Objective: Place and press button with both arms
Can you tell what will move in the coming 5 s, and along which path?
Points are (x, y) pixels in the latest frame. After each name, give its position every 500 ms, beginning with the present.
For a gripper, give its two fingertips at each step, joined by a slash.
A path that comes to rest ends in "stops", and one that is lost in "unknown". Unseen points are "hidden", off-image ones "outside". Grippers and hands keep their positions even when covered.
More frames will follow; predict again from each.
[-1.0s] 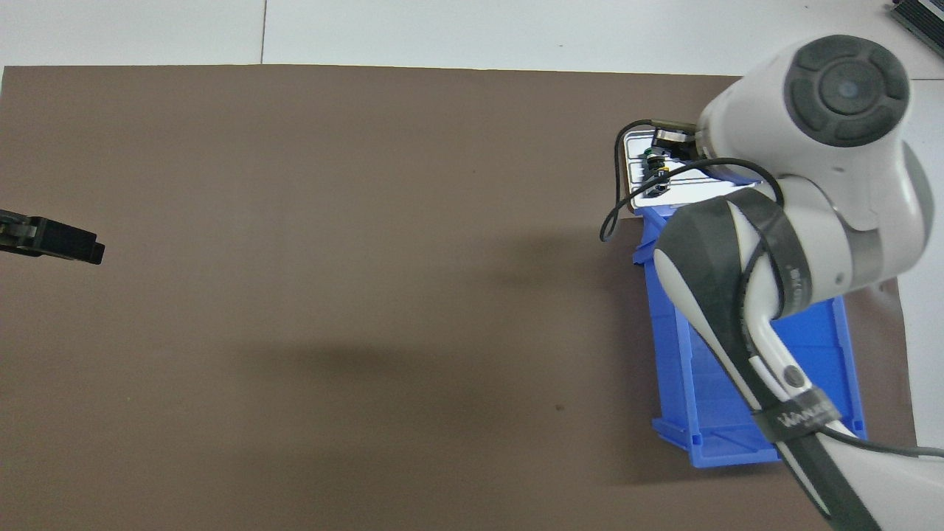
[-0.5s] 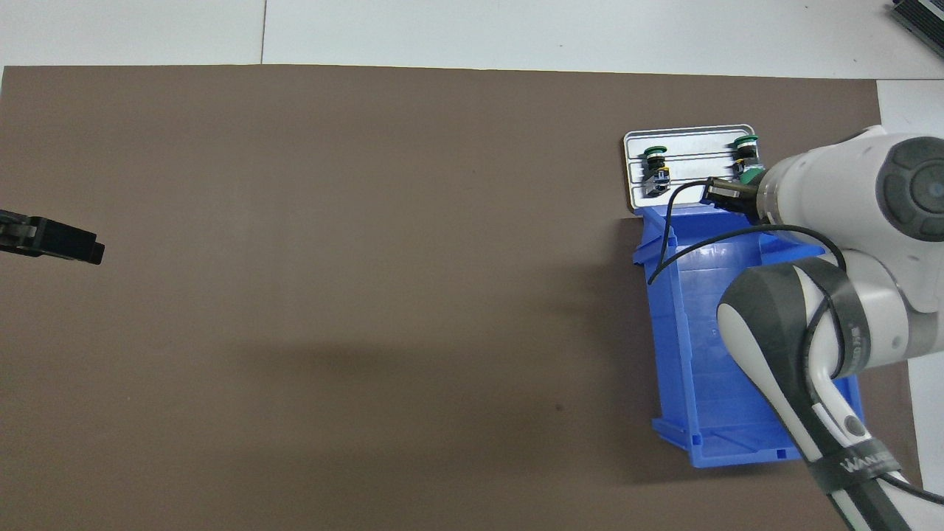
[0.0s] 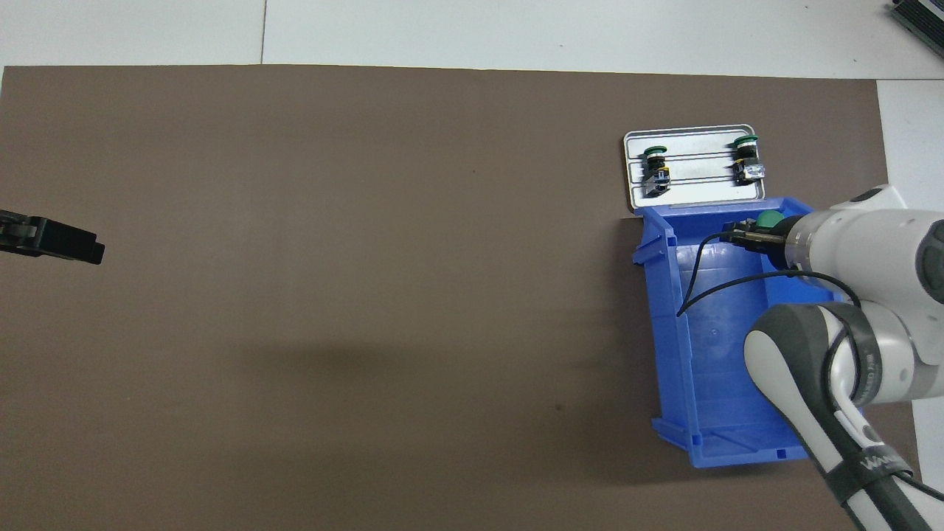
green push button: (758, 226) (724, 243) (726, 246) stops
robot's right gripper: (753, 246)/(726, 240) (725, 256)/(700, 250) (729, 257)/(706, 253) (722, 260)/(699, 255) (722, 260)/(698, 256) (728, 265)/(686, 257) (756, 259)/(706, 249) (841, 254)/(776, 241) (877, 254)/(798, 243) (925, 242)/(841, 229) (941, 203)/(858, 192)

